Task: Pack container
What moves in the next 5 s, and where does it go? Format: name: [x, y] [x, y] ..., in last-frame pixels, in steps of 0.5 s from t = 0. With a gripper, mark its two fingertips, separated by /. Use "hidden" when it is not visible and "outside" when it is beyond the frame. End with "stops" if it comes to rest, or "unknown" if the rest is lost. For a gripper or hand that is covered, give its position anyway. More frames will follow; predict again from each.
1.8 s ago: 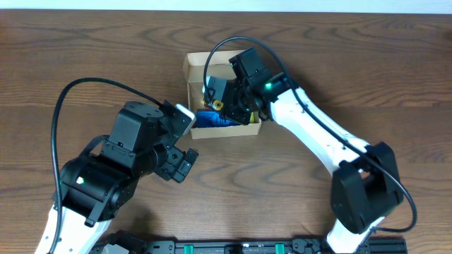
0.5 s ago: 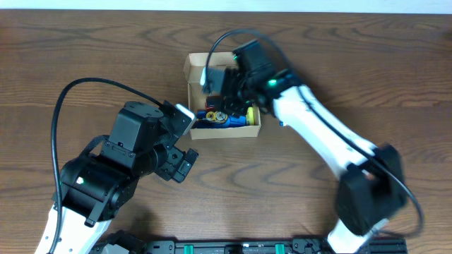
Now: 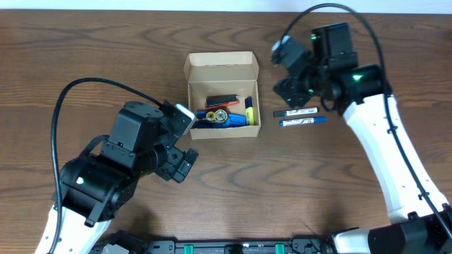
black-capped marker: [296, 112] [296, 112] [296, 112] [296, 112] [296, 112] [296, 112] [296, 112] [295, 110] [294, 107] [292, 100] [276, 86]
robot's right gripper: [275, 88]/[294, 69] [294, 86]/[320, 91] [282, 88]/[306, 111] [295, 87]/[309, 115] [293, 87]/[306, 114] [293, 91]/[303, 113] [293, 93]/[303, 115] [293, 97]/[301, 115] [295, 103]/[298, 110] [290, 105]/[291, 107] [290, 71]/[291, 72]

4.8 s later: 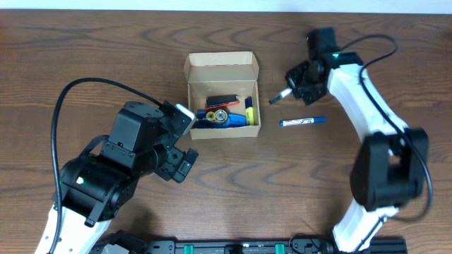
black-capped marker: [290, 90] [255, 79] [230, 77] hidden hidden [222, 110] stops
robot's right gripper: [291, 89]/[291, 91] [261, 62]/[263, 62] [229, 84]/[230, 82] [220, 101]/[220, 100] [219, 110]/[218, 97] [217, 107]/[220, 85] [263, 117]/[270, 93] [291, 118]/[301, 95] [287, 132]/[296, 109] [291, 129]/[301, 104] [296, 130]/[307, 107]

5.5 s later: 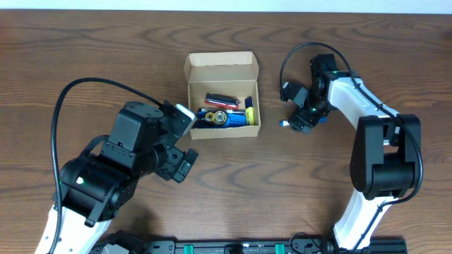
blue-capped marker: [303, 121] [302, 116] [302, 119] [299, 96] [256, 78] [227, 94] [228, 102] [228, 107] stops
robot's left gripper: [161, 128]/[194, 152] [161, 128]/[194, 152] [161, 128]/[194, 152] [161, 128]/[194, 152] [161, 128]/[194, 152] [161, 128]/[194, 152] [161, 128]/[194, 152] [161, 128]/[194, 152] [161, 128]/[194, 152] [161, 128]/[194, 152] [144, 100]/[180, 116]
robot's right gripper: [293, 128]/[307, 107] [295, 121]/[301, 113] [299, 116]/[299, 116] [298, 97]/[298, 96] [248, 72]/[248, 71] [218, 100]/[218, 99] [216, 116]/[216, 99] [217, 100]/[221, 81] [264, 89]/[264, 89] [284, 91]/[284, 91] [279, 91]/[279, 91]

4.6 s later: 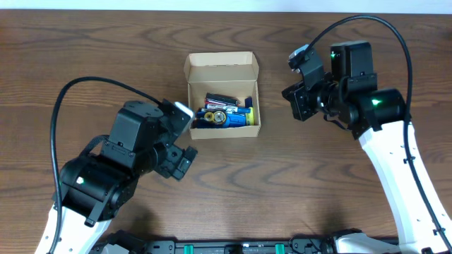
cardboard box with hinged lid: [223, 96] [223, 96] [223, 96] [223, 96] [223, 96] [223, 94] [222, 85] [220, 83] [224, 114] stops
robot's left gripper: [160, 126]/[193, 150] [142, 95]/[176, 107] [154, 82]/[181, 85] [168, 80]/[172, 79] [182, 80]/[183, 80] [190, 77]/[190, 76] [194, 76]/[194, 76] [194, 67]/[195, 67] [193, 55]/[194, 55] [192, 78]/[193, 78] [197, 115]/[197, 115]
robot's right gripper: [284, 92]/[284, 92] [278, 89]/[278, 89] [270, 82]/[270, 82] [267, 82]/[267, 82] [262, 77]/[262, 77] [258, 73]/[258, 73] [252, 68]/[252, 68] [248, 63]/[248, 63] [249, 57]/[249, 57] [253, 76]/[253, 76] [260, 98]/[260, 98]

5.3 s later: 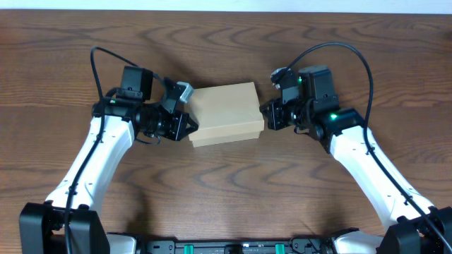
robot's left gripper: [196, 127]/[197, 127] [194, 133]/[194, 133] [193, 133]/[194, 133] [184, 124]/[185, 125] [178, 131]/[178, 131] [184, 124]/[185, 124] [183, 128]/[183, 128] [168, 147]/[168, 147] [161, 189]/[167, 192] [149, 188]/[180, 199] [143, 180]/[176, 191]
robot's right gripper: [261, 108]/[261, 108] [262, 120]/[262, 120] [261, 121]/[261, 121] [270, 115]/[270, 115] [273, 123]/[273, 123] [261, 130]/[261, 130] [262, 129]/[262, 129] [292, 144]/[292, 144] [315, 180]/[318, 179] [299, 192]/[333, 182] [299, 192]/[333, 182]

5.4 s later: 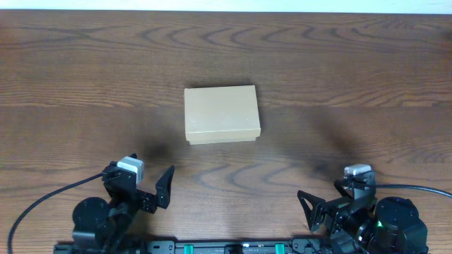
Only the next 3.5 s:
robot's right gripper: [299, 192]/[333, 182] [299, 192]/[333, 182] [299, 192]/[333, 182] [302, 187]/[337, 178] [297, 174]/[331, 168] [292, 176]/[324, 171] stops

